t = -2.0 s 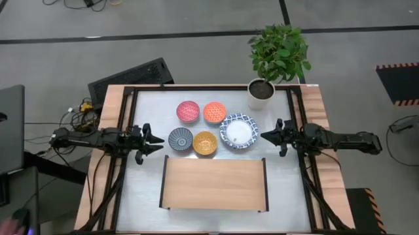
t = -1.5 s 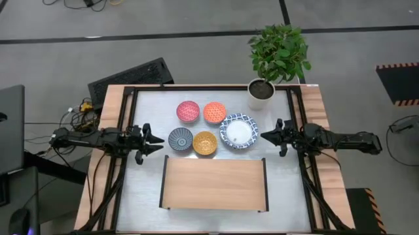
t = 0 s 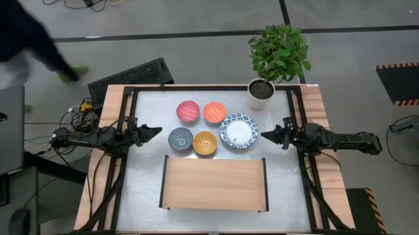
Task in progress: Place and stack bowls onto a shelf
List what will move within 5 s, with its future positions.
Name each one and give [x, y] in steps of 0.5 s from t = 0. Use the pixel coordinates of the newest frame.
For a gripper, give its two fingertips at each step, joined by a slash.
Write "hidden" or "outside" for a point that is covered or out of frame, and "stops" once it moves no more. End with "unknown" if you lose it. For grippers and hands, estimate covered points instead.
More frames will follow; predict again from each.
blue patterned plate: [238, 131] [238, 131] [238, 131] [238, 131] [238, 131] [235, 133] [232, 135] [230, 131] [235, 125] [241, 130] [242, 157]
blue patterned plate: [238, 133] [238, 133] [238, 133] [238, 133] [238, 133] [235, 134] [232, 136] stops
left gripper: [162, 127]/[162, 129] [158, 119]/[159, 121] [151, 111]/[152, 113] [148, 108]/[149, 110] [149, 109]/[150, 111] stops
right gripper: [261, 133]/[261, 135] [262, 133]/[262, 135] [263, 126]/[265, 133] [256, 124]/[258, 133] [248, 127]/[250, 136] [245, 129]/[247, 138] [244, 129]/[246, 138] [242, 125]/[245, 133] [247, 119]/[249, 127] [257, 123]/[258, 128] [260, 144]/[261, 146]

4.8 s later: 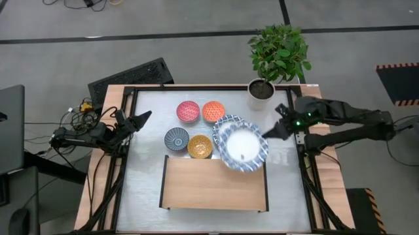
blue patterned plate: [242, 146] [242, 174] [242, 185] [242, 185] [241, 185] [241, 183] [241, 183] [240, 183] [236, 181] [218, 181] [196, 181]
left gripper: [151, 110]/[153, 112] [152, 111]/[153, 113] [152, 111]/[153, 113] [153, 112]/[154, 114] [153, 113]/[154, 115] [154, 114]/[155, 115] [154, 114]/[155, 116] [155, 116]/[156, 118] stops
right gripper: [262, 135]/[263, 137] [256, 158]/[258, 160] [254, 167]/[256, 169] [253, 167]/[255, 168] [252, 163]/[259, 165] [251, 157]/[264, 162] [253, 158]/[266, 164] [248, 162]/[260, 167] [242, 161]/[252, 167] [221, 161]/[232, 166] [198, 160]/[208, 164]

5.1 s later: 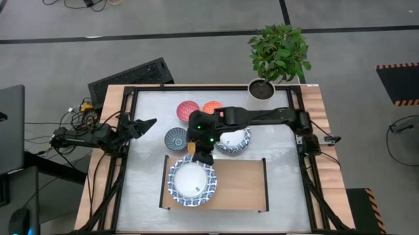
right gripper: [193, 160]/[204, 164] [191, 162]/[204, 164] [187, 158]/[204, 161] [205, 147]/[219, 151] [224, 135]/[233, 141] [238, 126]/[244, 133] [237, 124]/[243, 131] [237, 123]/[243, 131] [237, 125]/[244, 133] [236, 124]/[243, 132] [234, 117]/[240, 125]

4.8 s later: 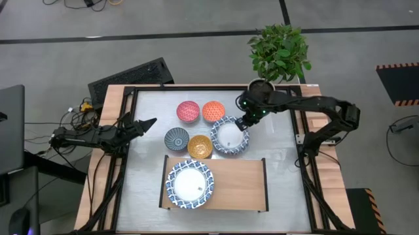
blue patterned plate: [230, 135] [223, 120] [205, 122] [191, 153] [192, 183] [191, 176] [188, 176] [190, 178] [193, 181] stops
left gripper: [156, 117]/[157, 119] [156, 117]/[157, 119] [156, 117]/[157, 119] [160, 125]/[160, 127] stops
right gripper: [236, 123]/[242, 130] [232, 109]/[237, 117] [223, 109]/[227, 112] [211, 136]/[213, 138] [208, 163]/[211, 165] [204, 159]/[208, 161] [202, 159]/[206, 161] [202, 161]/[206, 162] [204, 163]/[208, 164] [202, 166]/[206, 167] [202, 168]/[206, 169]

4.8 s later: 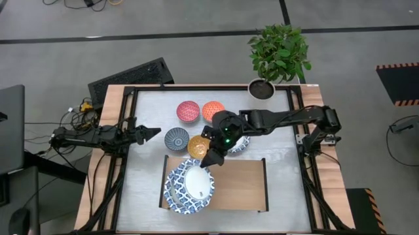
blue patterned plate: [194, 183] [193, 184] [192, 185] [191, 185] [189, 186] [187, 187] stops
left gripper: [161, 128]/[161, 130] [161, 128]/[161, 130] [161, 128]/[161, 130] [161, 128]/[161, 130] [161, 128]/[161, 130] [161, 128]/[161, 130] [155, 124]/[155, 129] [144, 116]/[145, 123] [141, 106]/[142, 108] [147, 108]/[149, 109] [143, 103]/[145, 105]
right gripper: [200, 166]/[204, 168] [205, 170]/[209, 172] [210, 174]/[214, 176] [210, 178]/[214, 179] [210, 181]/[214, 183] [209, 183]/[214, 186] [211, 188]/[221, 194] [221, 180]/[233, 188] [236, 140]/[243, 148] [235, 137]/[241, 145] [238, 132]/[244, 140]

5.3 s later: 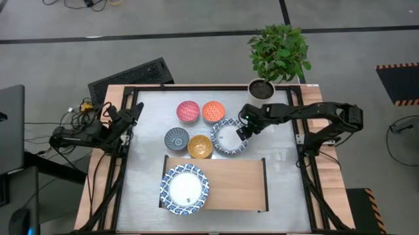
blue patterned plate: [229, 136] [226, 138] [225, 138] [225, 138] [225, 138] [225, 138] [225, 138] [224, 138] [224, 138] [218, 128] [206, 116]
right gripper: [236, 132]/[243, 140] [236, 133]/[242, 142] [236, 133]/[242, 142] [235, 133]/[241, 141] [234, 133]/[240, 141] [233, 133]/[240, 142] [232, 134]/[239, 142] [232, 134]/[238, 142] [232, 134]/[239, 142] [230, 123]/[236, 131] [226, 111]/[231, 119]

